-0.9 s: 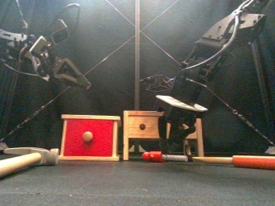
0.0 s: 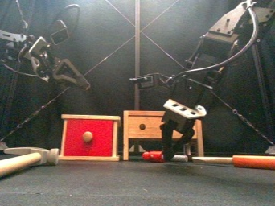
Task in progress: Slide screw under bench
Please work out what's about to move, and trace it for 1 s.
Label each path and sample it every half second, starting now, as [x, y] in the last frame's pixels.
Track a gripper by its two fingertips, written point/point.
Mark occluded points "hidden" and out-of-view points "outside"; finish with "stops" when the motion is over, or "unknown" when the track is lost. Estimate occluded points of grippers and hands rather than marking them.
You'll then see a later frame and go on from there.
right gripper: [167, 160]/[173, 153] [165, 161]/[169, 155] [163, 161]/[167, 156]

